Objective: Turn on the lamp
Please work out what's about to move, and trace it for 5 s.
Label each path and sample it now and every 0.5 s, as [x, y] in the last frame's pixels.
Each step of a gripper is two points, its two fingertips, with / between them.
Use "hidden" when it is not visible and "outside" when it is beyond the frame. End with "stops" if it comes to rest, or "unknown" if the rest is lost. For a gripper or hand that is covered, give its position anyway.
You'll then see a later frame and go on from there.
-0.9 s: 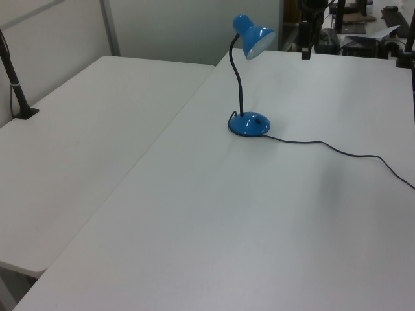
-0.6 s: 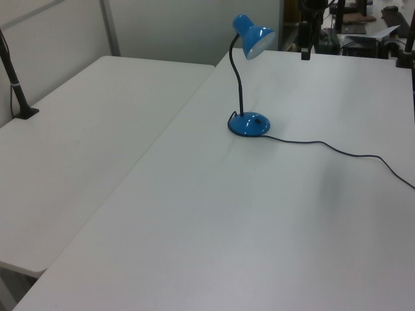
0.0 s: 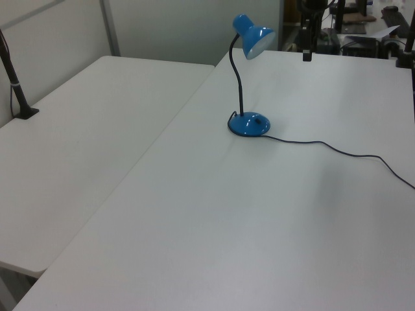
gripper: [313, 51]/[307, 60] [310, 57]/[310, 57] [289, 76]/[289, 76] [281, 99]/[281, 99] [271, 113]/[271, 114] [263, 112]/[263, 112] [257, 116]/[256, 116] [255, 118]/[254, 118] [253, 117]/[253, 117] [256, 124]/[256, 124] [271, 114]/[271, 115]

